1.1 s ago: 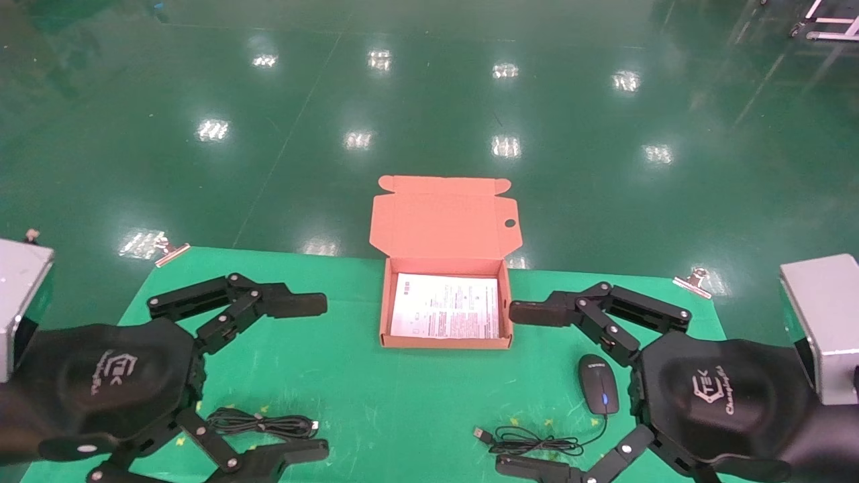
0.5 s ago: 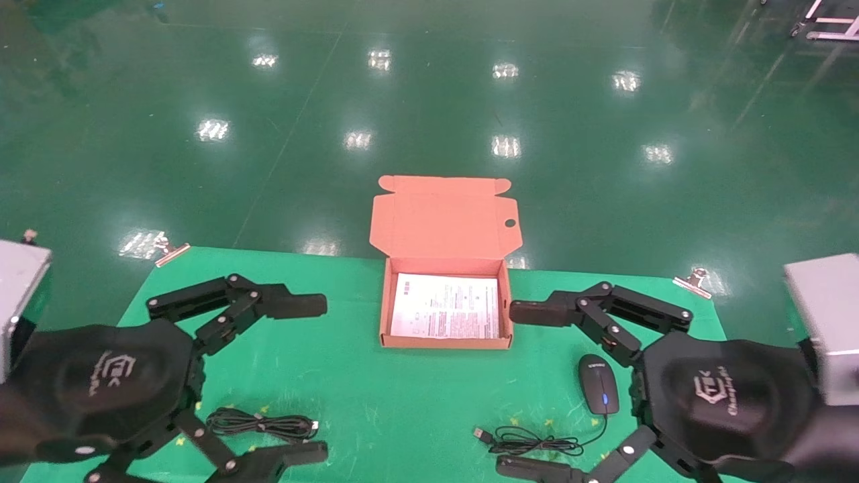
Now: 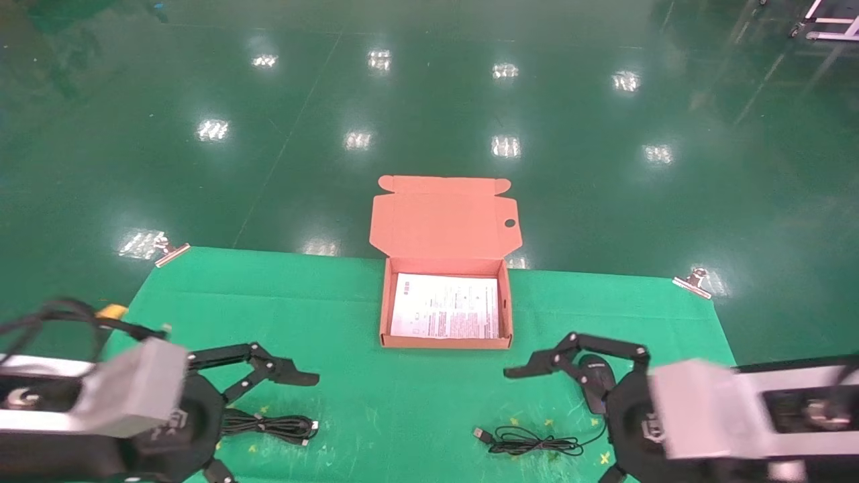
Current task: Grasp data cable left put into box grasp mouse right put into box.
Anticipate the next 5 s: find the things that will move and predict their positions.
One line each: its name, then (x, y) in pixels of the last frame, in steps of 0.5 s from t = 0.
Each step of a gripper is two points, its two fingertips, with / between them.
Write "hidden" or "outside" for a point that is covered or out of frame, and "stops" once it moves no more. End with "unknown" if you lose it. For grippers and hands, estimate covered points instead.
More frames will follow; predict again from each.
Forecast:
coiled black data cable: (262, 425) (262, 425) (262, 425) (262, 425) (262, 425) (262, 425) (262, 426) (263, 427) (263, 407) (278, 297) (321, 188)
black wired mouse: (597, 385) (597, 385) (597, 385) (597, 385) (597, 385) (597, 385) (597, 385) (597, 385) (598, 378) (583, 320) (505, 197)
robot's left gripper: outside/(316, 394) (273, 469)/(294, 397) (256, 461)/(276, 400) (266, 471)/(273, 413) (267, 464)/(268, 411) (265, 461)/(265, 411) (268, 455)/(268, 417) (270, 444)/(270, 428) (268, 417)/(268, 411) (284, 309)/(283, 304) (322, 198)/(321, 192)
robot's right gripper: outside/(516, 392) (592, 474)/(558, 406) (605, 475)/(575, 415) outside/(565, 432) outside/(556, 428) (572, 481)/(556, 428) (567, 474)/(555, 435) (562, 462)/(557, 446) (564, 439)/(562, 435) (576, 285)/(577, 281) (507, 129)/(508, 125)

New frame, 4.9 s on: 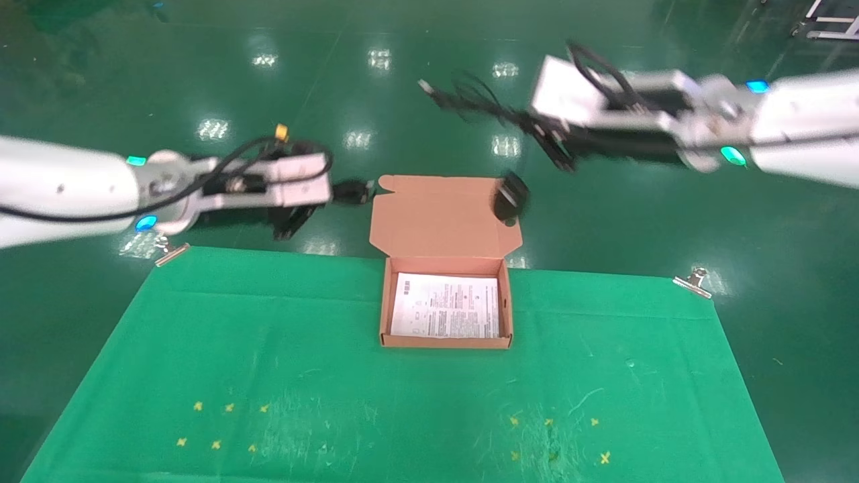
coiled black data cable: (319, 193) (326, 166) (271, 200) (242, 215) (233, 220) (273, 232) (371, 264) (431, 282) (444, 287) (452, 298) (458, 305)
black wired mouse: (510, 199) (486, 189) (452, 243) (426, 281) (416, 312) (425, 321) (429, 323) stops
robot's left gripper: (317, 214)/(317, 208) (320, 181)/(320, 175) (272, 210)/(272, 204) (234, 230)/(233, 225) (232, 231)/(231, 226) (256, 241)/(255, 235) (364, 265)/(364, 260) (429, 282)/(429, 277) (434, 286)/(435, 281) (415, 272)/(415, 257) (390, 266)/(387, 231)
robot's right gripper: (522, 150)/(523, 146) (477, 111)/(478, 108) (461, 175)/(462, 172) (429, 226)/(429, 223) (442, 267)/(443, 264) (458, 282)/(460, 279) (512, 266)/(519, 252) (574, 275)/(592, 242) (590, 288)/(614, 243) (592, 258)/(617, 210) (599, 213)/(623, 158)

